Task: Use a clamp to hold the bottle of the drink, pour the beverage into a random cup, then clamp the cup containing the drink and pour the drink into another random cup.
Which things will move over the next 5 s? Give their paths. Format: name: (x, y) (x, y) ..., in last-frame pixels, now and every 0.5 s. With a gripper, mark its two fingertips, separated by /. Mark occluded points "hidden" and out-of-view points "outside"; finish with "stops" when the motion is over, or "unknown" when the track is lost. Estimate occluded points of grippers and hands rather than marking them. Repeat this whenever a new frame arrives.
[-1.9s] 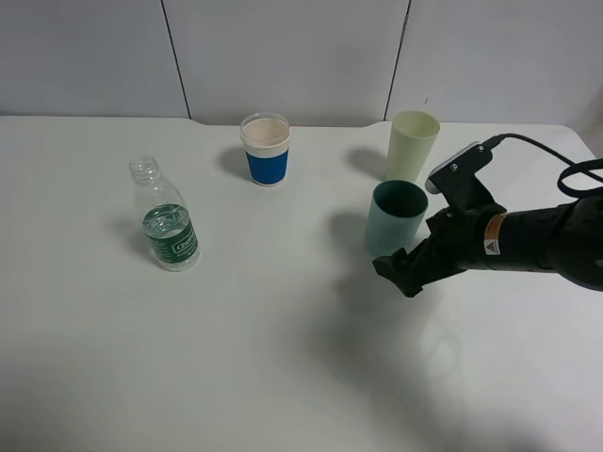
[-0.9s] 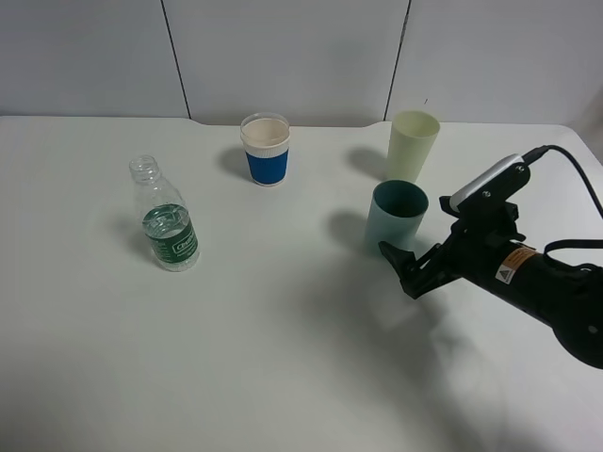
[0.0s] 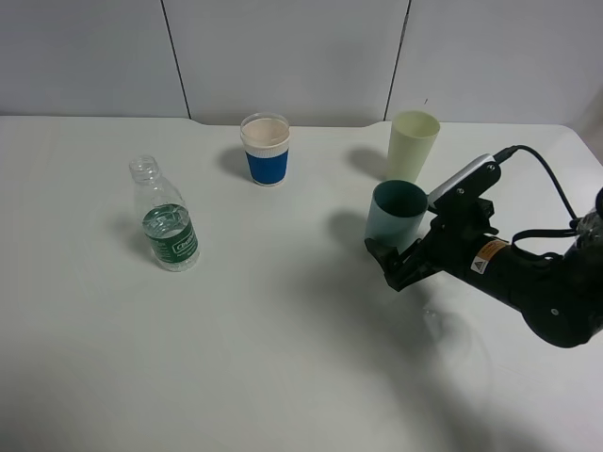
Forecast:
teal cup: (396, 219) (396, 219) (399, 217) (420, 194) (448, 166) (452, 141) (425, 110) (371, 90) (323, 82) (310, 79) (299, 75)
black robot gripper: (366, 241)/(424, 202) (366, 233)/(421, 200) (370, 230)/(420, 203) (390, 206)/(440, 188) (416, 176)/(470, 164) (421, 146)/(476, 135) (392, 111)/(446, 101) (339, 88)/(390, 82) (293, 84)/(342, 74) (284, 86)/(328, 70) (275, 87)/(316, 66)

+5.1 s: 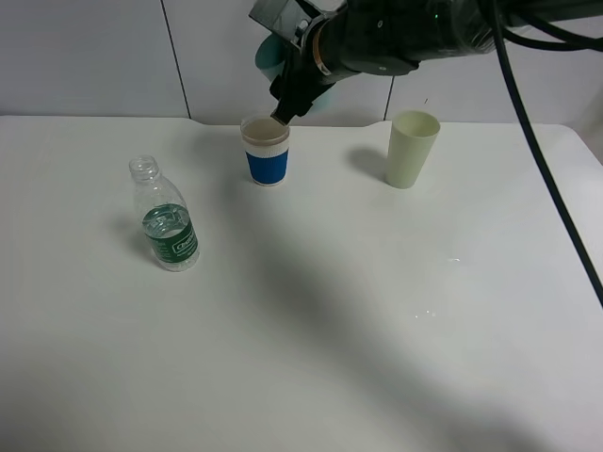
teal cup: (296, 74) (285, 67) (287, 60) (295, 58) (298, 53) (299, 49) (300, 46) (299, 43) (298, 41) stops
black robot gripper: (273, 88)/(313, 65) (264, 88)/(301, 57) (271, 89)/(298, 48) (281, 88)/(301, 43) (286, 86)/(302, 37) (288, 85)/(301, 32) (290, 82)/(300, 28) (291, 79)/(299, 25) (293, 76)/(297, 22) (294, 75)/(295, 20) (295, 73)/(293, 18)

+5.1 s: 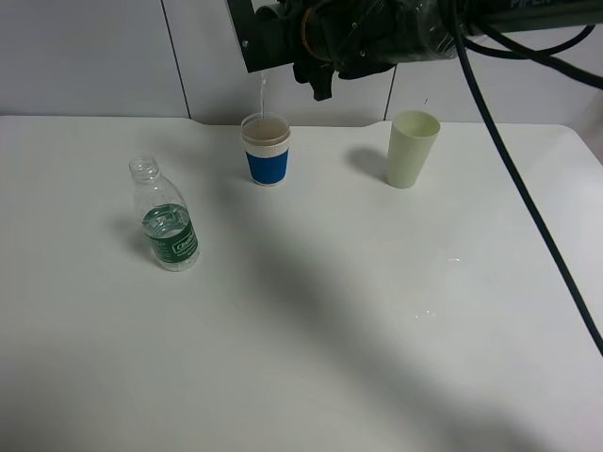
teal cup: (297, 38) (296, 37) (295, 36) (294, 36) (284, 39) (294, 56) (271, 53) (277, 77) (334, 145) (345, 187) (348, 210)
black robot gripper: (295, 73)/(293, 18) (299, 71)/(290, 17) (302, 70)/(286, 16) (303, 70)/(285, 16) (296, 73)/(276, 19) (266, 71)/(308, 44) (236, 55)/(288, 41) (250, 85)/(304, 68) (301, 160)/(358, 143) (315, 197)/(369, 184) (318, 219)/(372, 206)

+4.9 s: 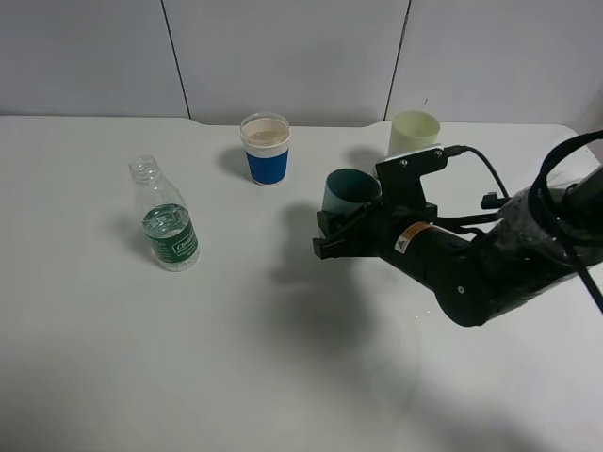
black robot gripper: (318, 218)/(372, 205) (318, 220)/(372, 209) (308, 222)/(375, 202) (303, 209)/(376, 184) outside outside outside outside outside outside outside

